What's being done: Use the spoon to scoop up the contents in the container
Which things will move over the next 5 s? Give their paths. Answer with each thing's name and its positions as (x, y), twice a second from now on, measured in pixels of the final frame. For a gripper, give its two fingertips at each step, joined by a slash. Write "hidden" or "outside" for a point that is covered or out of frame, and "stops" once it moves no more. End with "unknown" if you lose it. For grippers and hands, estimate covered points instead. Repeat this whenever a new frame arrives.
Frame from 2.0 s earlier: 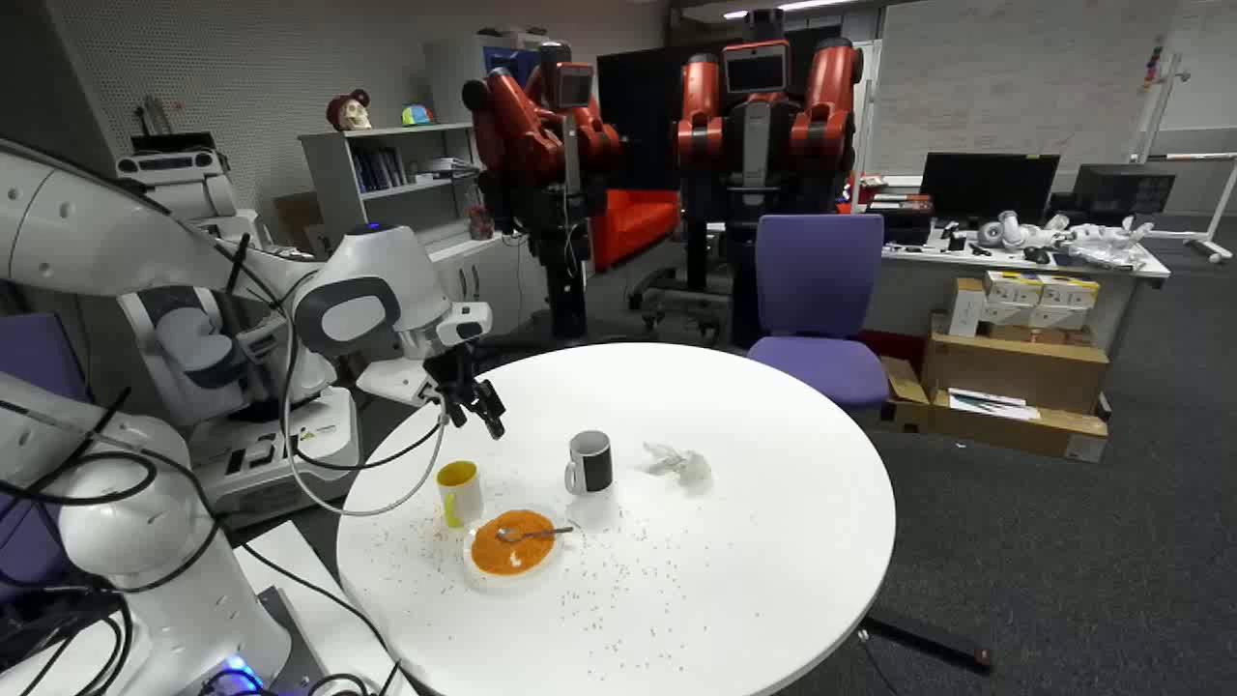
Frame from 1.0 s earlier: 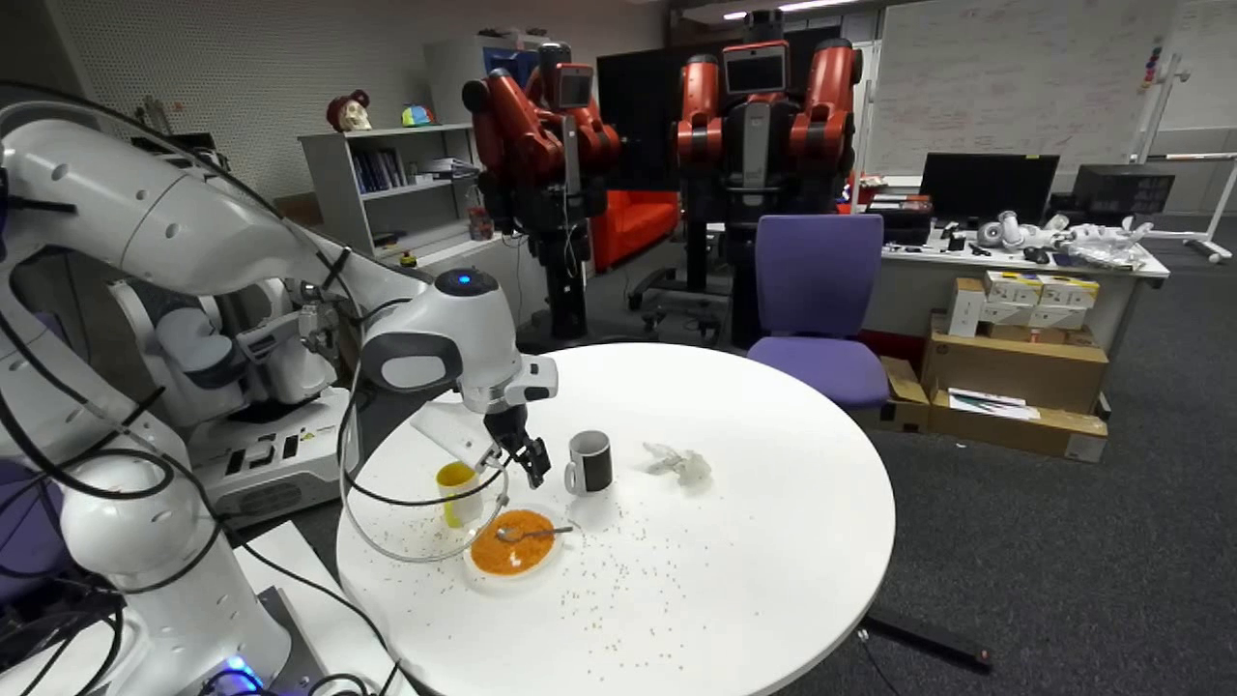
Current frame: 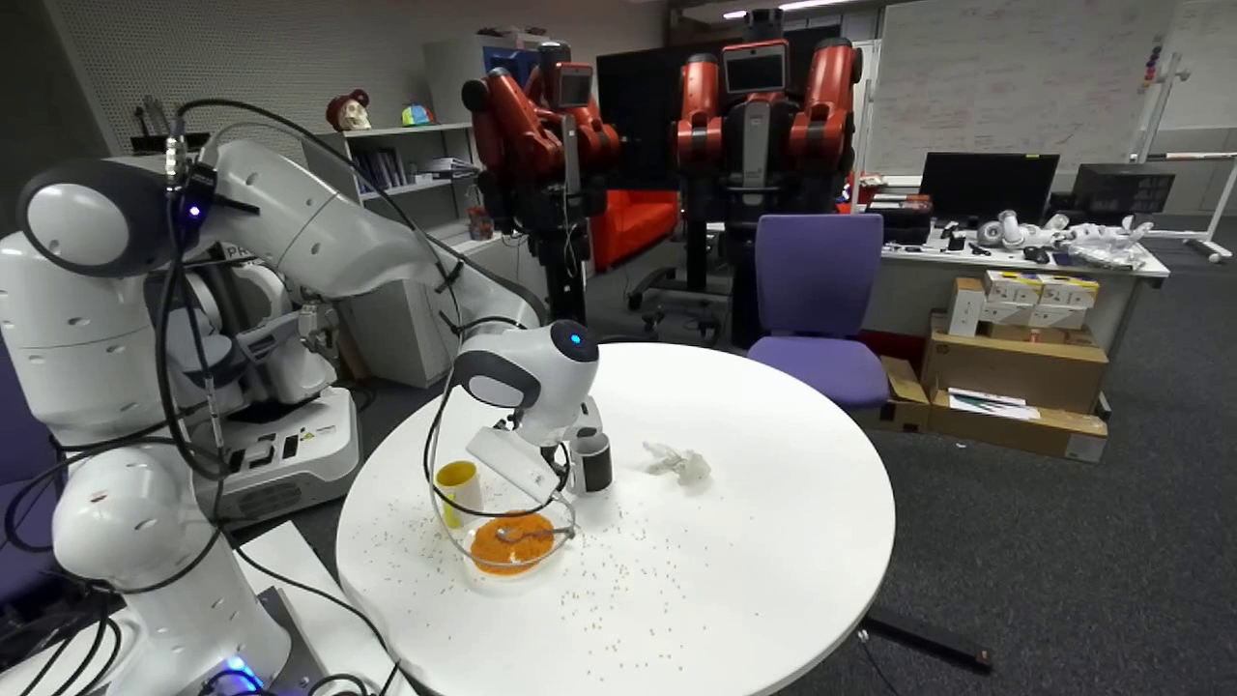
gripper: (538, 499)/(498, 471) (559, 511)/(522, 479) (551, 512)/(515, 478) (559, 528)/(525, 491) (582, 531)/(549, 495) (581, 530)/(549, 496) (575, 523)/(546, 486) (575, 525)/(546, 488) (562, 527)/(538, 487) (573, 526)/(550, 486) (575, 530)/(552, 492)

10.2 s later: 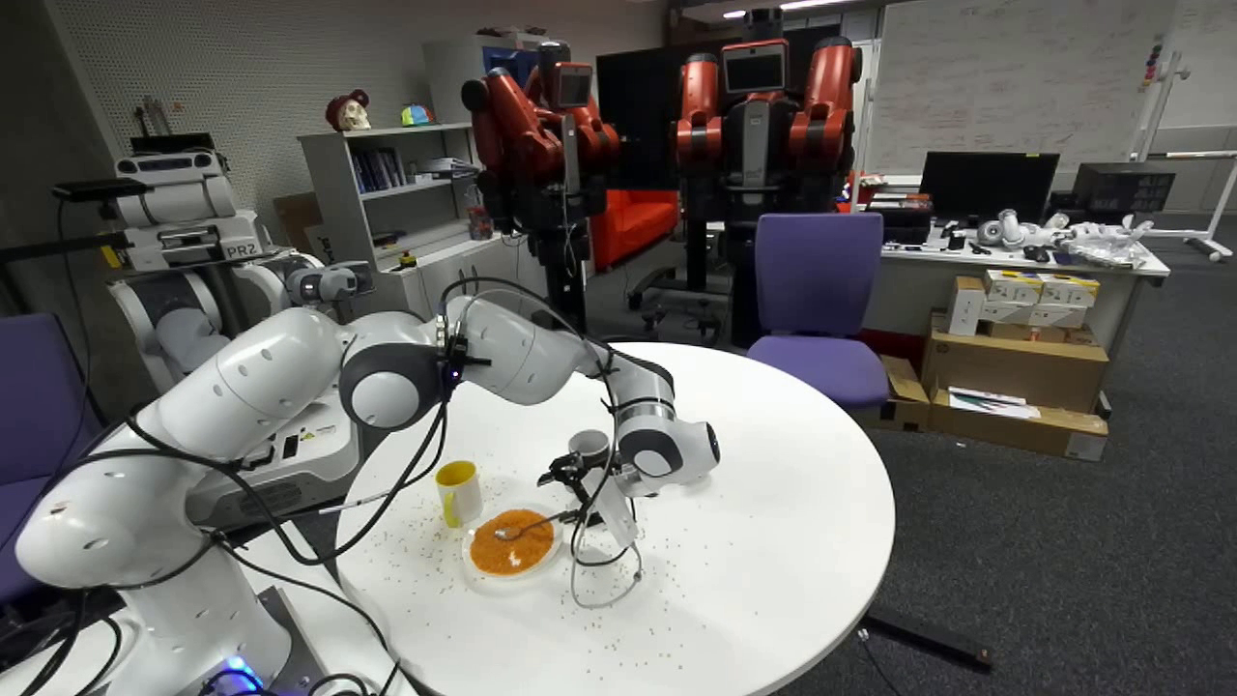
metal spoon: (530, 526) (526, 521) (523, 516) (517, 509) (531, 519) (546, 516) (553, 507) (556, 514) (552, 516) (552, 521) (548, 527)
gripper: (560, 521)/(539, 488) (554, 517)/(534, 484) (544, 509)/(536, 495) (539, 502)/(539, 502) (545, 518)/(545, 518) (573, 492)/(572, 491) (569, 482)/(568, 482) (570, 494)/(569, 494) (559, 498)/(559, 497) (564, 508)/(563, 508) (566, 519)/(565, 519)

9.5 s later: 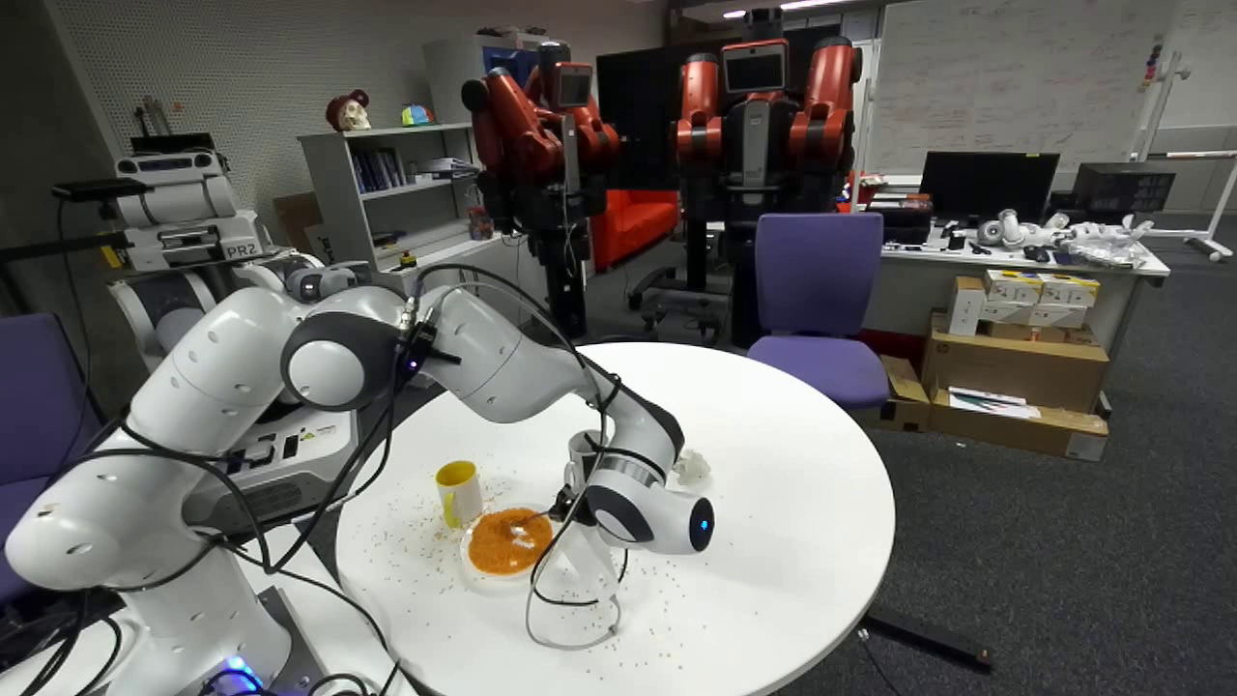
metal spoon: (541, 520) (544, 508) (543, 492) (539, 472) (531, 454) (517, 449) (501, 450) (489, 454) stops
gripper: (550, 517)/(550, 517) (555, 510)/(554, 510) (564, 498)/(563, 497) (557, 475)/(557, 475) (547, 453)/(547, 452) (534, 447)/(534, 447) (520, 447)/(519, 447) (505, 452)/(505, 451) stops

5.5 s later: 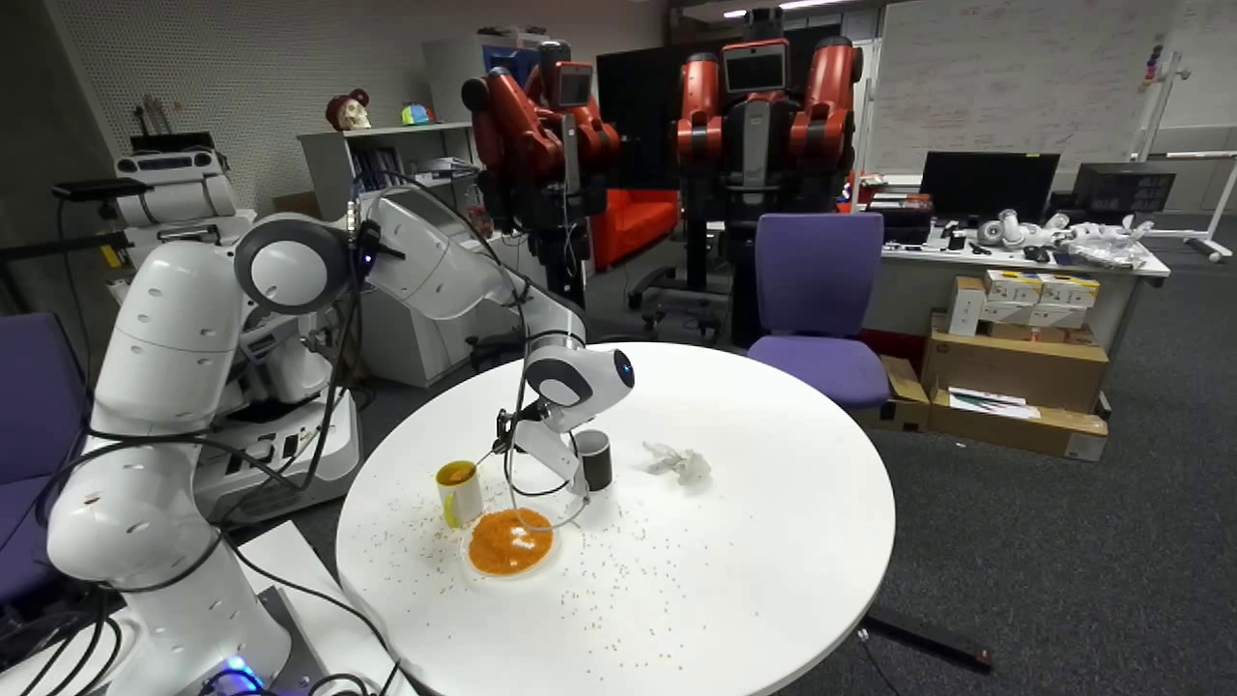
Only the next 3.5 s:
gripper: (495, 453)/(495, 452) (491, 453)/(490, 453) (489, 449)/(489, 449) (492, 444)/(492, 444) (502, 440)/(482, 434) (550, 413)/(508, 403) (580, 416)/(537, 398) (570, 448)/(526, 429)

